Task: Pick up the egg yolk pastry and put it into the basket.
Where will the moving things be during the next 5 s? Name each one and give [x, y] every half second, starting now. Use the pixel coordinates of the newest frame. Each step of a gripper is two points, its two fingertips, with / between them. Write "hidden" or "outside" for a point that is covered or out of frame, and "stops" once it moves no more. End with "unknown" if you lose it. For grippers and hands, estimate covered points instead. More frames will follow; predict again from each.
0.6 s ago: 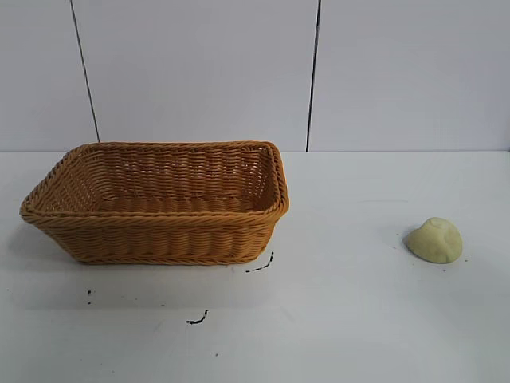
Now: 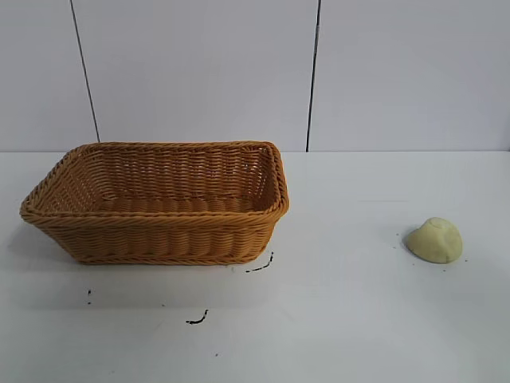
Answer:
pale yellow egg yolk pastry: [435, 240] [435, 240] [435, 240] [435, 240] [435, 240] [435, 240] [442, 217] [443, 148] [419, 73] [317, 110] [219, 175]
robot's right gripper: outside outside outside [450, 156]/[501, 157] [422, 190]/[470, 190] [410, 243]/[456, 243] [426, 242]/[439, 242] [435, 136]/[447, 136] [409, 77]/[420, 78] [258, 76]/[269, 76] [164, 168]/[175, 167]

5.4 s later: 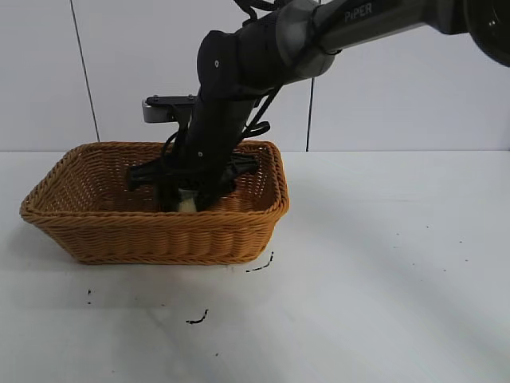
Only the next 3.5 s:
robot's right gripper: [163, 213]/[189, 208] [147, 107]/[194, 106] [263, 74]/[305, 72] [393, 75]/[437, 75] [408, 60]/[455, 63] outside outside outside

